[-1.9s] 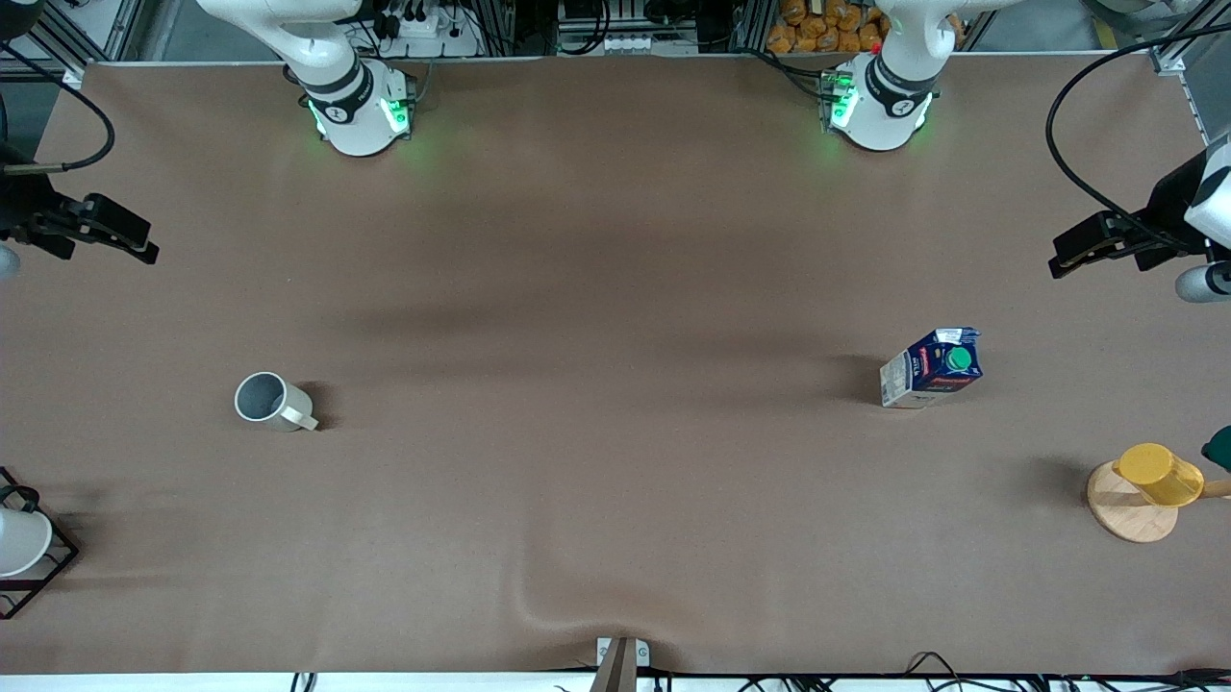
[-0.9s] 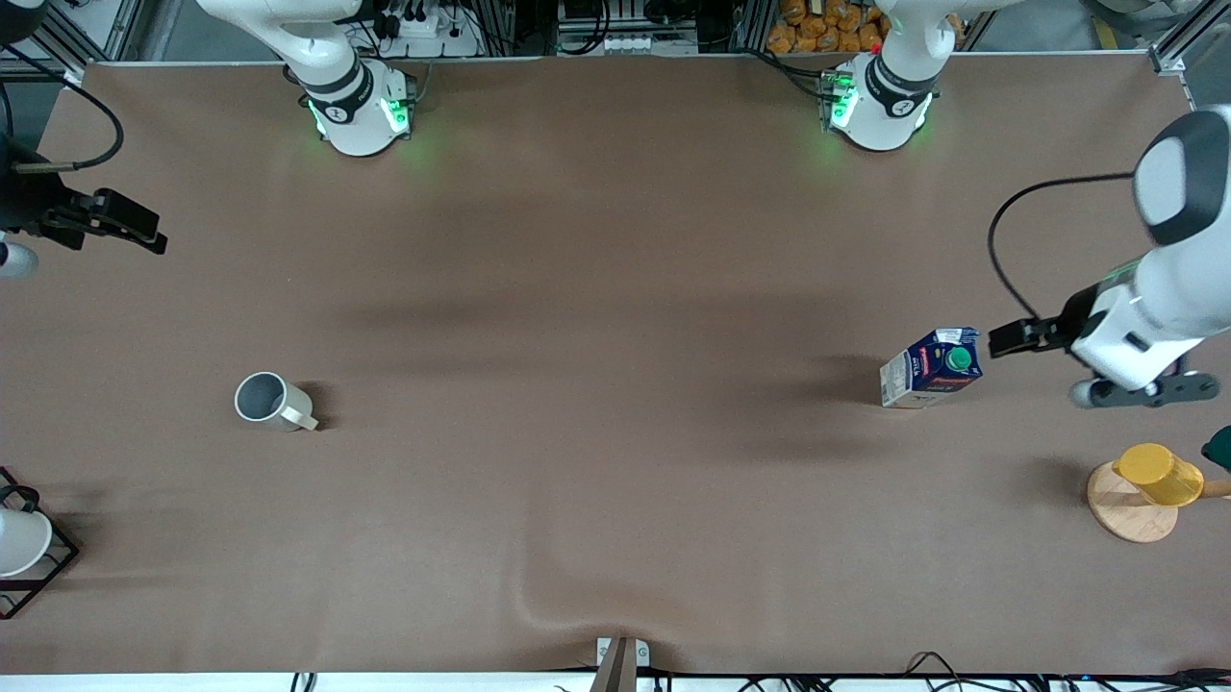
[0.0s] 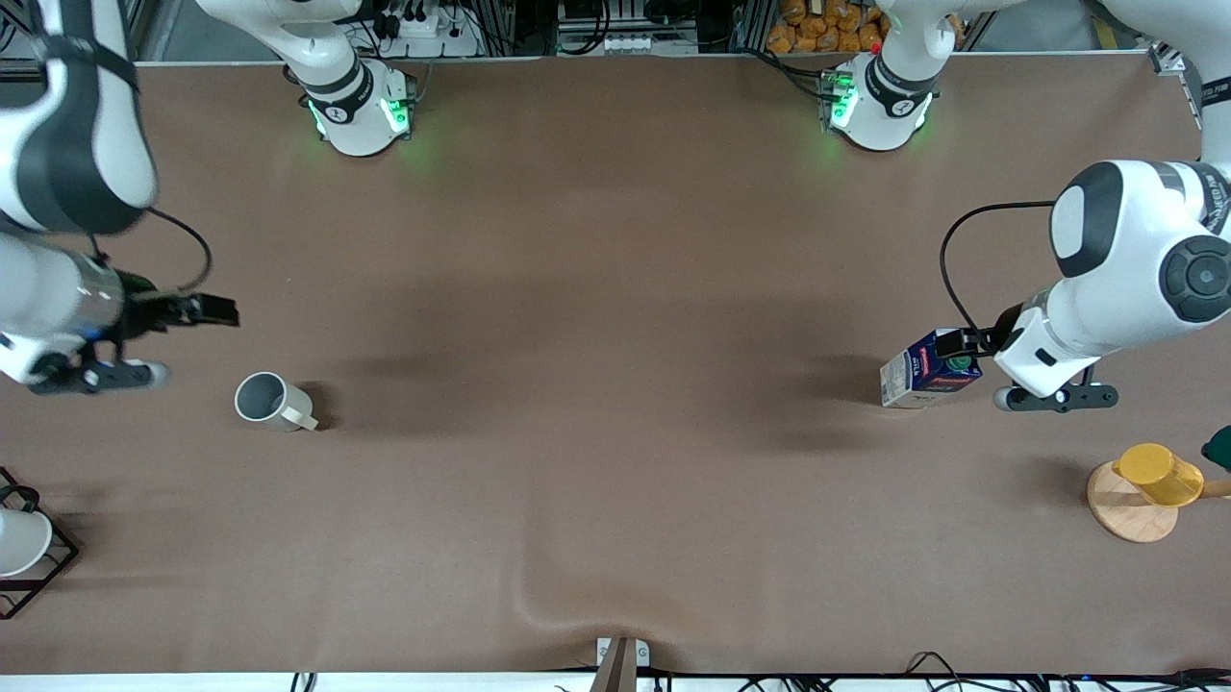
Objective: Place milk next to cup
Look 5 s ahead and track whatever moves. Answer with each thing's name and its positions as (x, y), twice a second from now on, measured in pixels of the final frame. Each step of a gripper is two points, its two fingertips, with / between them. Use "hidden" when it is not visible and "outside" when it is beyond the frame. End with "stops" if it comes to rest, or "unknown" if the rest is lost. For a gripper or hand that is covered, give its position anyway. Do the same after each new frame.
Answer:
grey mug: (271, 402) (271, 402) (271, 402) (271, 402) (271, 402) (277, 407) (289, 417) hidden hidden hidden (612, 394)
blue and white milk carton: (931, 367) (931, 367) (931, 367) (931, 366) (936, 356) (943, 345) (956, 336) (962, 324) (958, 314) (947, 310) (927, 305)
robot's left gripper: (943, 354)/(1004, 352) (931, 358)/(990, 355) (924, 361)/(980, 359) (931, 362)/(965, 361) (941, 356)/(967, 355) (954, 338)/(983, 337) (966, 326)/(995, 326) (972, 316)/(1002, 316) (972, 302)/(1002, 302) (956, 299)/(986, 299) (939, 297)/(969, 297)
robot's right gripper: (169, 326)/(235, 320) (228, 385)/(286, 368) (240, 406)/(292, 380) (248, 403)/(295, 378) (264, 400)/(302, 376) (278, 396)/(288, 390) (337, 415)/(339, 414) (461, 404)/(463, 402) (564, 377)/(566, 375) (618, 375)/(620, 374) (610, 380)/(634, 366)

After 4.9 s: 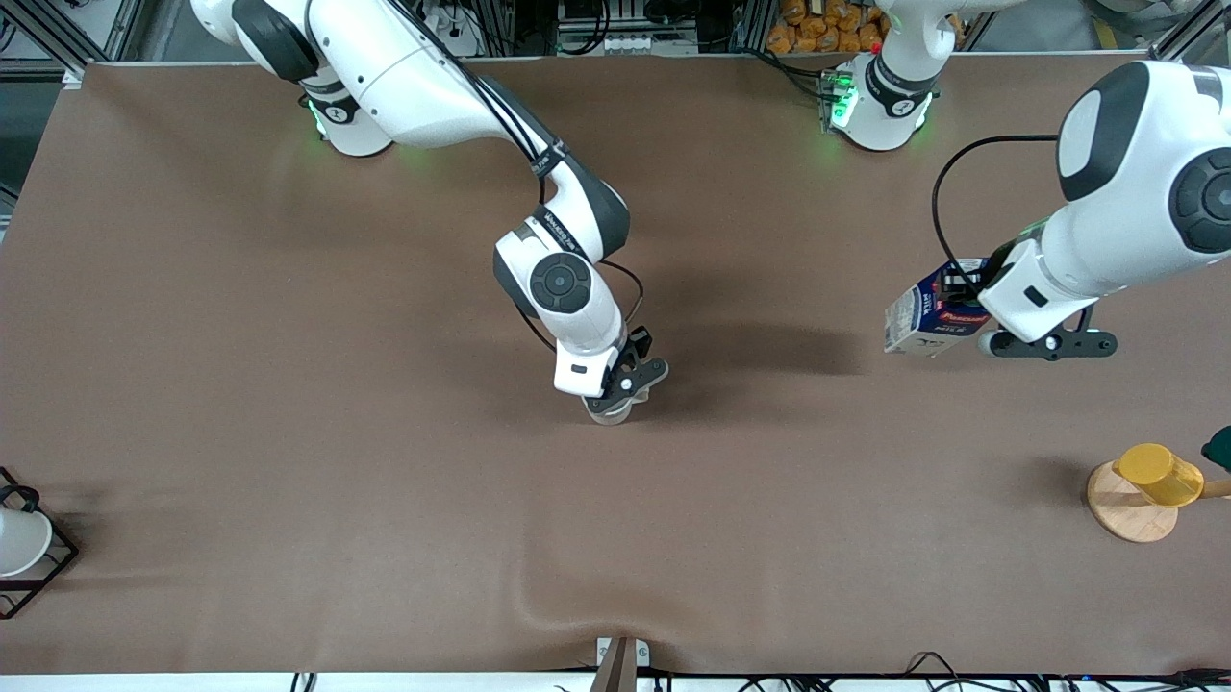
blue and white milk carton: (939, 308) (867, 291) (778, 290) (693, 298) (652, 318) (635, 328) (622, 333) stops
robot's left gripper: (945, 298)/(975, 298) (879, 283)/(908, 283) (784, 271)/(812, 269) (680, 277)/(707, 274) (631, 297)/(656, 294) (623, 311)/(648, 309) (609, 318)/(634, 316) (597, 321)/(637, 318) (585, 322)/(644, 318) (732, 347)/(798, 328) (934, 335)/(1008, 315)
robot's right gripper: (612, 379)/(630, 368) (590, 388)/(638, 359) (444, 388)/(502, 364) (209, 383)/(277, 370) (110, 307)/(187, 298) (75, 253)/(153, 252) (58, 232)/(138, 236) (46, 225)/(128, 226) (44, 228)/(127, 228) (48, 232)/(131, 232) (55, 237)/(139, 235)

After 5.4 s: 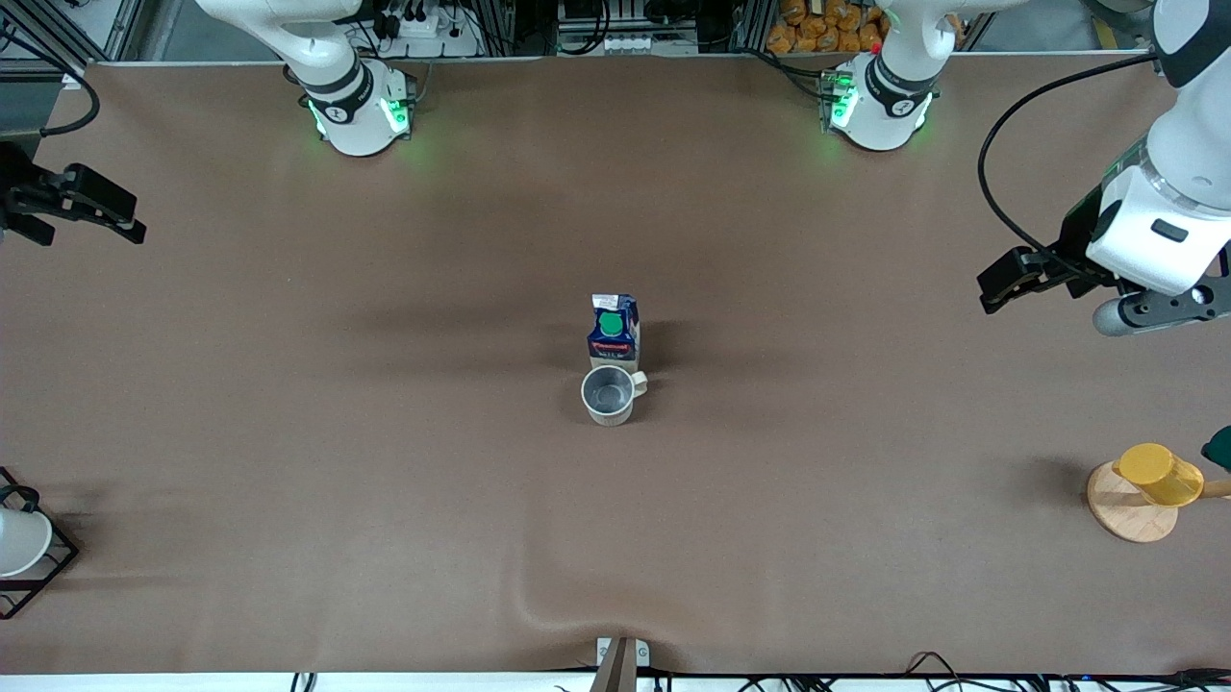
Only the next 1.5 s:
robot's left gripper: (989, 305)/(1067, 290) (994, 262)/(1073, 247) (1018, 251)/(1099, 242) (1022, 250)/(1103, 243)

